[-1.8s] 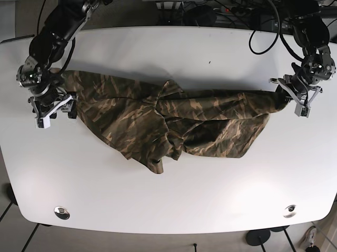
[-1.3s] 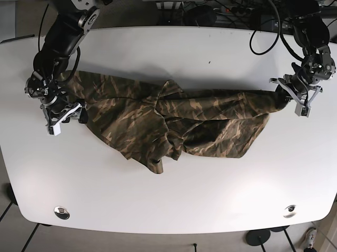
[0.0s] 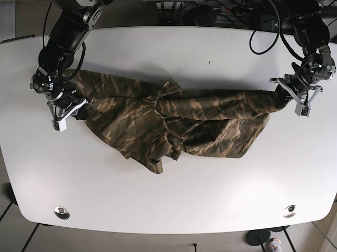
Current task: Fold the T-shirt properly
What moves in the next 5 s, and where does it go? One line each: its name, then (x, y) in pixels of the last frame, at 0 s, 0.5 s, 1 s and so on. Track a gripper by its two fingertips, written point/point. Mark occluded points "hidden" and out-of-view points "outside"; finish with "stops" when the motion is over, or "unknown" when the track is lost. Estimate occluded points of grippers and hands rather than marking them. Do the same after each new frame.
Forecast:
camouflage T-shirt: (163, 116) (146, 119) (222, 152) (248, 155) (251, 154) (252, 153) (230, 137) (193, 110) (176, 99) (173, 98) (173, 98)
robot's left gripper: (285, 98)/(284, 98) (287, 125)/(287, 125) (336, 217)/(336, 217) outside outside outside outside (326, 131)/(325, 131) (306, 128)/(305, 128) (305, 122)/(305, 122) (305, 122)/(305, 122)
robot's right gripper: (83, 117)/(82, 117) (57, 142)/(56, 142) (5, 223)/(3, 223) (108, 153)/(85, 161) (188, 114)/(169, 130) (206, 117)/(193, 128) (138, 126)/(137, 127) (66, 72)/(65, 72) (83, 100)/(57, 103) (103, 123)/(79, 127) (105, 115)/(93, 117)

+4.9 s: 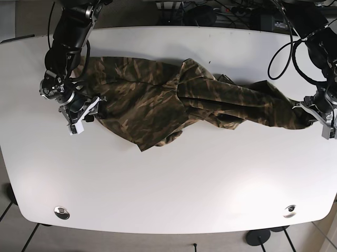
camouflage T-shirt: (173, 98) (173, 98) (175, 115) (185, 190) (173, 201) (174, 175) (175, 148) (184, 119) (183, 116) stops
robot's left gripper: (305, 122)/(305, 122) (305, 122)/(305, 122) (312, 141)/(311, 141) (322, 235)/(321, 235) (317, 229)/(316, 229) outside (299, 141)/(299, 141) (301, 100)/(301, 100) (301, 101)/(300, 101) (296, 101)/(296, 101) (296, 101)/(296, 101)
robot's right gripper: (103, 115)/(92, 117) (106, 112)/(97, 113) (82, 134)/(80, 135) (25, 242)/(23, 242) (36, 239)/(34, 239) outside (59, 139)/(57, 140) (79, 72)/(76, 72) (80, 87)/(59, 90) (117, 114)/(97, 120) (146, 134)/(132, 137)

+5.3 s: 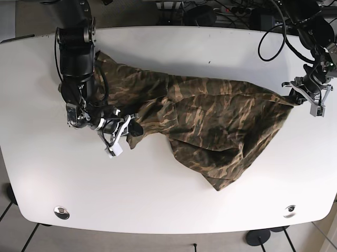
camouflage T-shirt: (182, 117) (166, 127) (158, 183) (185, 225) (185, 176) (184, 128) (184, 118) (184, 118) (173, 123) (168, 155) (153, 205)
robot's left gripper: (297, 102)/(296, 102) (287, 148)/(286, 147) outside outside (278, 142)/(277, 142) (285, 85)/(284, 85) (284, 85)/(284, 85) (285, 86)/(284, 85) (284, 116)/(283, 115) (262, 201)/(261, 201) outside
robot's right gripper: (140, 133)/(139, 133) (91, 154)/(90, 154) (69, 250)/(68, 251) outside (65, 131)/(64, 131) (79, 58)/(73, 60) (75, 90)/(54, 89) (107, 87)/(90, 89) (64, 86)/(63, 86) (58, 160)/(57, 161) outside

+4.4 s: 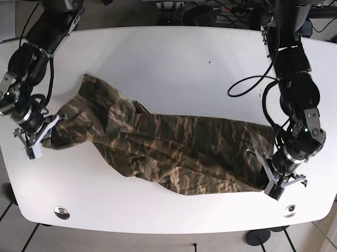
camouflage T-shirt: (171, 142) (155, 208) (144, 192) (146, 164) (167, 119) (169, 105) (168, 103) (168, 103) (168, 103) (168, 103) (167, 108)
robot's left gripper: (261, 185)/(260, 184) outside outside (273, 166)/(272, 166) (289, 80)/(288, 80) (301, 81)/(284, 76) (303, 136)/(290, 135) (307, 141)/(295, 141) (299, 156)/(283, 158) (272, 150)/(254, 155) (257, 153)/(256, 153)
robot's right gripper: (58, 143)/(57, 143) (54, 250)/(53, 251) outside (47, 148)/(46, 148) (65, 64)/(64, 65) (65, 59)/(39, 61) (69, 135)/(44, 137) (78, 146)/(57, 142) (82, 143)/(81, 143) stops

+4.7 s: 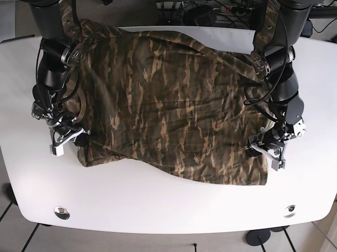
camouflage T-shirt: (168, 103) (167, 111) (165, 121) (163, 146) (161, 159) (164, 126) (163, 118) (162, 116) (160, 109) (158, 101) (157, 97)
robot's left gripper: (263, 152)/(250, 155) (271, 153)/(270, 153) (271, 213)/(270, 213) outside (279, 146)/(278, 146) (282, 96)/(279, 95) (312, 85)/(295, 82) (282, 77)/(278, 77) (305, 56)/(302, 56) (315, 76)/(311, 76) (285, 122)/(279, 120)
robot's right gripper: (83, 144)/(82, 143) (72, 135)/(71, 135) (54, 189)/(52, 189) outside (60, 121)/(58, 121) (62, 81)/(60, 81) (63, 67)/(37, 70) (61, 65)/(58, 65) (53, 42)/(51, 42) (65, 67)/(40, 70) (71, 137)/(48, 137)

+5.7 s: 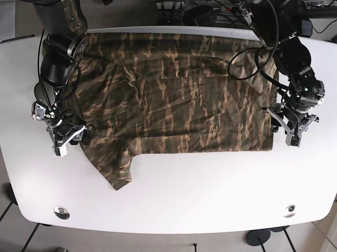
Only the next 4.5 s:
camouflage T-shirt: (157, 97) (157, 97) (156, 97) (162, 102) (161, 100) (161, 99) (163, 100) (166, 101) (165, 96) (162, 87)
robot's left gripper: (286, 136)/(275, 134) (280, 139)/(261, 143) (258, 146)/(258, 146) (273, 151)/(272, 151) (274, 129)/(274, 129) (274, 129)/(273, 129) (272, 129)/(271, 129) (273, 135)/(272, 135) (275, 143)/(275, 143) (279, 110)/(279, 110)
robot's right gripper: (87, 141)/(78, 140) (84, 141)/(83, 141) (84, 142)/(83, 142) (59, 150)/(58, 150) (78, 146)/(57, 148) (103, 162)/(82, 161) (93, 149)/(71, 149) (91, 149)/(89, 148) (58, 147)/(56, 147) (62, 92)/(60, 93)

